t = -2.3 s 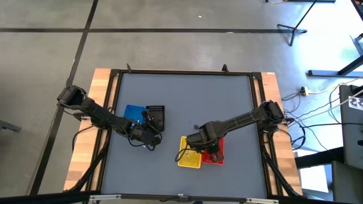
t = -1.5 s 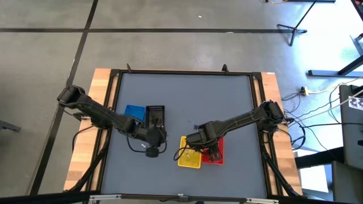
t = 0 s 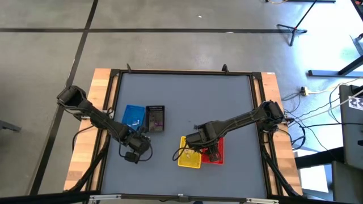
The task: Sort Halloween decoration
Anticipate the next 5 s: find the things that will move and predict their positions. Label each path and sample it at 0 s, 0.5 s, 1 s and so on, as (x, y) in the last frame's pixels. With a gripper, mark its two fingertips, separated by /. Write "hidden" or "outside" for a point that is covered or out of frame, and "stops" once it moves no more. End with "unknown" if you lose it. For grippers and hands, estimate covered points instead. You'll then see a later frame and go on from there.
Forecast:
robot's left gripper: (145, 145)/(143, 149) (144, 146)/(143, 148) (144, 147)/(144, 147) (144, 146)/(144, 146) (138, 131)/(138, 131) (132, 123)/(132, 123) (133, 120)/(132, 124) (137, 120)/(137, 125) (138, 120)/(138, 125) stops
robot's right gripper: (209, 151)/(206, 142) (209, 150)/(206, 142) (209, 150)/(206, 142) (209, 150)/(206, 142) (209, 150)/(206, 142) (209, 150)/(206, 142) (209, 150)/(206, 142) (215, 146)/(211, 138) (209, 129)/(206, 121) (197, 127)/(194, 120) (196, 129)/(192, 122)

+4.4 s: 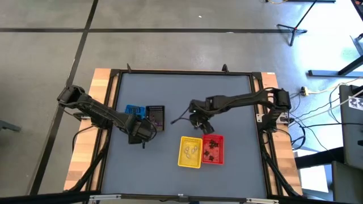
robot's right gripper: (198, 127)/(195, 120) (195, 128)/(192, 121) (197, 130)/(193, 124) (198, 130)/(194, 124) (198, 131)/(194, 124) (198, 130)/(195, 125) (197, 129)/(196, 126) (196, 127)/(195, 124) (196, 130)/(195, 126) (205, 144)/(203, 140) (211, 149)/(210, 145)

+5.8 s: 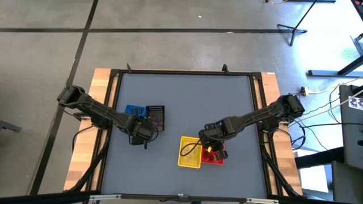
robot's left gripper: (142, 122)/(143, 127) (145, 124)/(146, 128) (162, 134)/(162, 139) (170, 149)/(168, 154) (168, 152)/(166, 157) (170, 148)/(169, 153) (173, 154)/(171, 160) (179, 168)/(177, 174) (179, 175)/(176, 180) (182, 168)/(180, 174) (182, 168)/(180, 174)
robot's right gripper: (211, 149)/(210, 145) (211, 148)/(209, 144) (210, 150)/(208, 142) (206, 151)/(203, 143) (204, 151)/(202, 143) (215, 152)/(211, 144) (213, 152)/(211, 143) (206, 153)/(204, 144) (201, 154)/(199, 145) stops

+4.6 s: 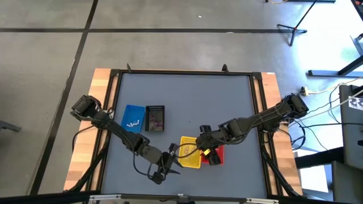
robot's left gripper: (182, 168)/(180, 174) (182, 168)/(180, 174) (182, 167)/(180, 173) (182, 174)/(180, 180) (185, 189)/(182, 195) (175, 189)/(172, 194) (177, 191)/(174, 196) (179, 192)/(176, 196) (181, 192)/(178, 197) (182, 193)/(179, 197) (183, 190)/(180, 195)
robot's right gripper: (201, 155)/(198, 146) (201, 155)/(198, 146) (200, 154)/(197, 145) (202, 158)/(199, 149) (208, 171)/(205, 162) (209, 175)/(208, 165) stops

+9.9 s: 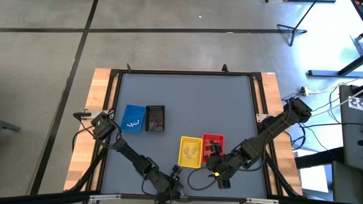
robot's left gripper: (183, 187)/(181, 192) (189, 179)/(187, 184) (188, 186)/(186, 191) (186, 184)/(184, 189) stops
robot's right gripper: (208, 176)/(206, 166) (208, 176)/(206, 166) (210, 182)/(208, 172) (215, 198)/(209, 187) outside/(207, 197) (210, 201)/(204, 193) (206, 193)/(201, 185) (207, 193)/(202, 186) stops

